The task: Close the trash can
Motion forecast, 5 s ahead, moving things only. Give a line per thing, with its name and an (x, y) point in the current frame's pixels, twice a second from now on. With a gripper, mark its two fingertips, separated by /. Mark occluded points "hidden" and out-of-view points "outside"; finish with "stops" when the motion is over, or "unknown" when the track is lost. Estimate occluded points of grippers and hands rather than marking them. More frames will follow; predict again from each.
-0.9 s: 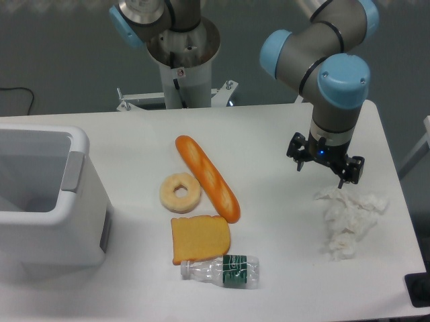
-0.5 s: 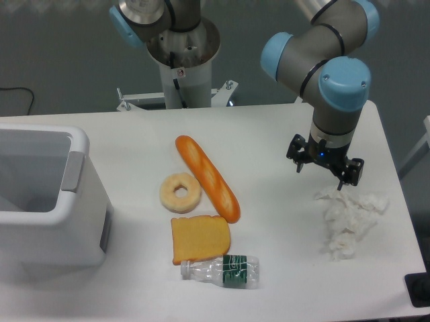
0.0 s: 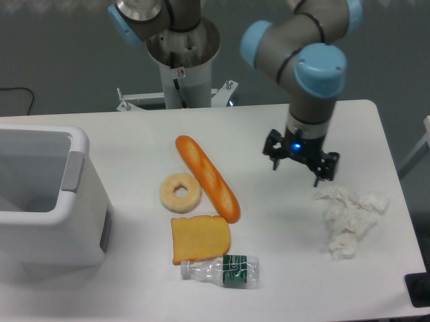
gripper: (319, 184)/(281, 168) (265, 167)/(228, 153) (195, 139)/(156, 129) (97, 97)/(56, 81) (32, 92)/outside outside outside outside outside (16, 125)/outside (41, 132)/outside

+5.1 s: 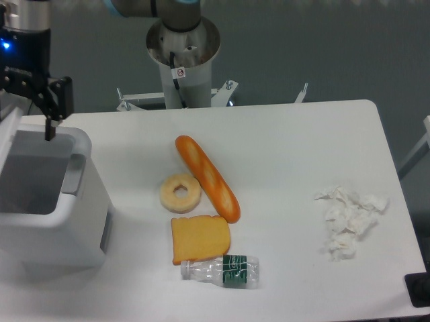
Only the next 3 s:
white trash can lid: (4, 138) (17, 163) (26, 170) stops
gripper: (48, 135)/(0, 120) (80, 150)/(30, 139) (93, 170)/(45, 161) (98, 174)/(50, 165) (96, 171)/(46, 163) (222, 171)/(171, 173) (355, 168)/(306, 169)

